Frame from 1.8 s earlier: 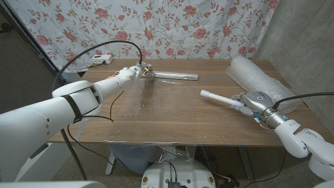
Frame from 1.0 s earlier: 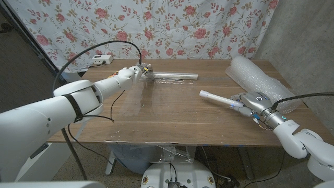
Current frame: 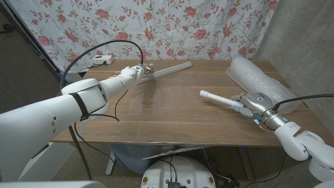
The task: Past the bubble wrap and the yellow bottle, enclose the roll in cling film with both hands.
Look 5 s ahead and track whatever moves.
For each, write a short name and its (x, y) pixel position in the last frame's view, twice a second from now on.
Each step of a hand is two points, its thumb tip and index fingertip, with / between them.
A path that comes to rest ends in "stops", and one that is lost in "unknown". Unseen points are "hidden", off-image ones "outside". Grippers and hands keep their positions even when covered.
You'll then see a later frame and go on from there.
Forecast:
clear cling film roll: (164, 73) (163, 73) (169, 76) (175, 78) (177, 73) (177, 66) (177, 59) (180, 57) (182, 55) (185, 53) (188, 52)
thin white roll: (222, 99) (223, 99) (223, 99) (223, 98) (223, 98) (224, 97) (224, 96) (221, 93) (218, 91) (216, 90) (213, 89)
left robot hand: (154, 79)/(153, 72) (155, 80)/(154, 72) (159, 83)/(160, 75) (159, 83)/(161, 74) (158, 78)/(160, 68) (157, 75)/(157, 64) (156, 72)/(153, 58) (157, 69)/(155, 55) (158, 67)/(157, 52) (159, 65)/(158, 51) (162, 64)/(160, 49)
right robot hand: (230, 107)/(231, 98) (231, 107)/(231, 98) (231, 107)/(232, 97) (231, 106)/(232, 97) (231, 106)/(232, 96) (232, 105)/(233, 96) (232, 103)/(233, 95) (229, 101)/(230, 92) (227, 100)/(228, 91) (225, 98)/(227, 89) (222, 98)/(223, 88)

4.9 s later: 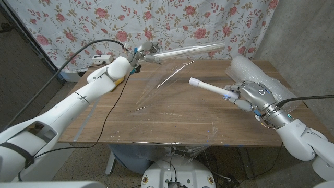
clear cling film roll: (188, 52) (191, 52) (194, 51) (197, 50) (199, 50) (202, 49) (205, 48) (207, 47) (208, 48) (209, 51) (210, 50)
thin white roll: (214, 89) (208, 88) (203, 88) (197, 88) (194, 89) (190, 89) (187, 90) (185, 91) (184, 91) stops
left robot hand: (161, 64)/(160, 50) (163, 63)/(163, 48) (165, 62)/(165, 47) (167, 61)/(168, 45) (169, 60)/(170, 44) (170, 59)/(171, 43) (171, 58)/(173, 42) (173, 58)/(174, 42) (173, 59)/(175, 42) stops
right robot hand: (223, 98)/(224, 88) (217, 97)/(219, 87) (212, 96)/(214, 86) (207, 97)/(208, 86) (203, 97)/(204, 86) (200, 97)/(201, 87) (198, 98)/(198, 87) (196, 98)/(195, 88) (194, 98)/(194, 88) stops

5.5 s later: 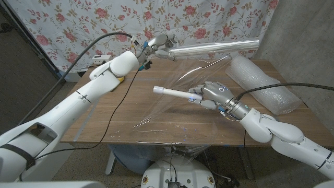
clear cling film roll: (213, 49) (214, 49) (216, 49) (217, 47) (216, 46) (216, 45) (220, 42) (224, 49) (226, 55) (225, 58) (224, 62)
thin white roll: (178, 93) (177, 91) (180, 90) (186, 88) (193, 86) (198, 82) (201, 78) (205, 73) (210, 68) (216, 66) (220, 62)
left robot hand: (175, 60)/(177, 43) (176, 61)/(177, 43) (177, 61)/(178, 42) (175, 61)/(176, 42) (171, 62)/(174, 43) (171, 64)/(173, 44) (175, 67)/(175, 48) (178, 74)/(180, 55) (181, 79)/(182, 59) (180, 82)/(181, 64) (180, 86)/(181, 68)
right robot hand: (189, 101)/(188, 91) (187, 99)/(188, 89) (190, 97)/(190, 87) (195, 95)/(196, 86) (200, 92)/(202, 84) (204, 89)/(206, 82) (207, 85)/(210, 78) (211, 80)/(214, 73) (216, 76)/(219, 69) (221, 73)/(224, 66) (225, 70)/(229, 63)

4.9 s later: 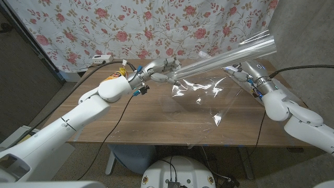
clear cling film roll: (224, 60) (223, 69) (222, 82) (218, 88) (211, 98) (206, 102) (203, 102) (200, 101) (196, 99) (195, 98) (192, 95)
thin white roll: (220, 63) (223, 58) (226, 55) (221, 56) (220, 58) (215, 57) (216, 58) (220, 63) (218, 64) (214, 68) (210, 72)
left robot hand: (181, 85)/(181, 67) (180, 90)/(182, 72) (178, 94)/(182, 76) (176, 95)/(180, 78) (172, 96)/(179, 82) (169, 97)/(178, 84) (168, 97)/(176, 85) (165, 97)/(173, 86) (163, 96)/(170, 85) (164, 94)/(170, 83) (163, 91)/(169, 80)
right robot hand: (224, 71)/(228, 64) (229, 68)/(233, 61) (233, 65)/(237, 58) (231, 66)/(233, 59) (229, 67)/(232, 61) (229, 67)/(232, 61) (229, 69)/(232, 62) (229, 72)/(231, 64) (227, 73)/(229, 66) (225, 76)/(225, 68) (222, 80)/(222, 72)

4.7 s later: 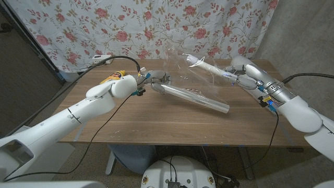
clear cling film roll: (194, 98) (191, 94) (192, 89) (190, 87) (188, 83) (187, 81) (188, 80) (189, 78) (189, 76) (189, 75) (190, 73)
thin white roll: (212, 69) (208, 74) (204, 77) (197, 85) (192, 90) (188, 92) (184, 93) (186, 94) (188, 93) (190, 93) (191, 93)
left robot hand: (164, 93)/(170, 82) (162, 90)/(168, 79) (162, 88)/(166, 75) (161, 87)/(163, 72) (159, 85)/(161, 70) (157, 84)/(159, 68) (156, 83)/(158, 67) (155, 82)/(158, 65) (155, 82)/(157, 64) stops
right robot hand: (223, 77)/(223, 69) (221, 81)/(221, 74) (217, 85)/(217, 76) (210, 91)/(210, 81) (205, 95)/(205, 85) (200, 96)/(201, 86) (196, 97)/(197, 87) (197, 98)/(198, 88) (199, 98)/(200, 88) stops

